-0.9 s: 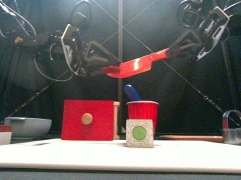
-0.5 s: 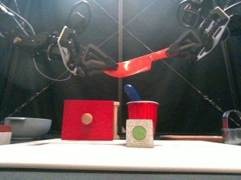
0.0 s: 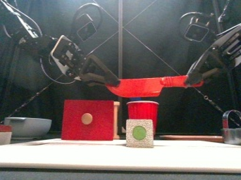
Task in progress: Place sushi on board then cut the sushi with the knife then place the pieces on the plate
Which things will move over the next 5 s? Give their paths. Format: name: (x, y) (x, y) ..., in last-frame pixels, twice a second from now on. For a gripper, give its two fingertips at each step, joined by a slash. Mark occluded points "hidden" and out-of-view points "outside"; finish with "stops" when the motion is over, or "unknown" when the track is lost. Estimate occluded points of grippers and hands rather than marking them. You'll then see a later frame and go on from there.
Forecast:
red plastic knife: (150, 86) (152, 108) (153, 108) (154, 108) (153, 107) (153, 113) (156, 124) (156, 126) (153, 109) (155, 106) (158, 117)
robot's left gripper: (105, 93)/(102, 90) (103, 109)/(100, 108) (103, 114)/(100, 112) (103, 115)/(100, 114) (102, 113)/(99, 111) (101, 118)/(98, 118) (101, 128)/(97, 129) (97, 133)/(91, 135) (99, 116)/(94, 116) (101, 110)/(94, 110) (98, 119)/(91, 120)
robot's right gripper: (193, 84)/(190, 86) (196, 109)/(193, 110) (197, 105)/(194, 106) (197, 104)/(194, 105) (195, 102)/(192, 103) (197, 110)/(194, 111) (201, 125)/(198, 125) (202, 124)/(198, 125) (194, 104)/(191, 105) (205, 97)/(201, 99) (207, 110)/(203, 110)

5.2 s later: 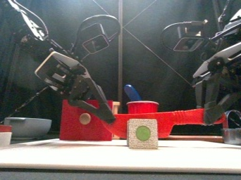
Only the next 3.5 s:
red plastic knife: (159, 122) (155, 109) (161, 98) (164, 104) (166, 120) (165, 113) (176, 87) (196, 88)
robot's left gripper: (95, 129)/(87, 130) (97, 113)/(90, 112) (98, 102)/(91, 98) (96, 107)/(88, 104) (93, 122)/(84, 120) (92, 122)/(83, 120) (112, 78)/(104, 67) (120, 72)/(114, 63)
robot's right gripper: (210, 119)/(206, 119) (204, 107)/(200, 108) (214, 96)/(210, 98) (219, 103)/(214, 104) (221, 114)/(216, 114) (222, 117)/(216, 117) (219, 86)/(214, 87) outside

